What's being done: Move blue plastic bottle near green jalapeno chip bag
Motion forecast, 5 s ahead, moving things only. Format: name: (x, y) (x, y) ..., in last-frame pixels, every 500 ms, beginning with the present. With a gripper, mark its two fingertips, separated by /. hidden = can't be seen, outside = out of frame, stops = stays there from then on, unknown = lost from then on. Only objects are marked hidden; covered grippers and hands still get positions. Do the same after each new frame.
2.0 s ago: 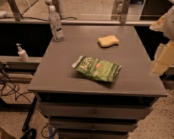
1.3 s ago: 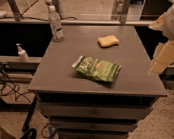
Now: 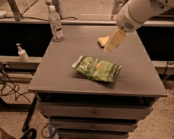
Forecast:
robot gripper: (106, 51)/(113, 18) (105, 49)/(113, 17) (103, 45)/(114, 15) (97, 36)/(109, 18) (91, 29)/(101, 18) (78, 27)/(86, 18) (67, 26)/(75, 17) (67, 25)/(74, 16) (65, 25)/(72, 16) (58, 24)/(64, 16) (52, 24)/(58, 16)

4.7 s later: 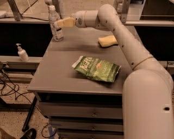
clear plastic water bottle: (56, 24) (56, 24) (56, 24) (56, 24) (58, 21) (61, 18) (65, 14) (74, 15) (76, 18) (76, 17) (83, 18)
robot gripper: (55, 24)/(62, 15) (50, 24)/(56, 16) (48, 25)/(54, 16) (48, 23)/(54, 16) (52, 18)/(55, 14) (55, 14)/(58, 10) (59, 10)/(62, 6) (69, 9)/(71, 5) (70, 13)/(72, 9) (70, 12)/(72, 8) (77, 13)/(79, 8)

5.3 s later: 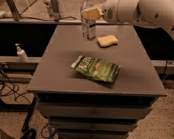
clear plastic water bottle: (88, 19) (100, 21) (113, 24) (118, 28) (119, 34) (116, 42) (115, 45) (114, 46) (114, 46) (114, 47) (114, 48)
robot gripper: (82, 14)/(85, 9) (95, 17)/(97, 11) (108, 20)/(110, 13) (113, 26)/(115, 19) (115, 32)/(116, 26) (112, 40)/(113, 33) (111, 43)/(113, 36) (111, 44)/(112, 37) (111, 45)/(112, 38) (111, 47)/(112, 36) (113, 52)/(113, 32)

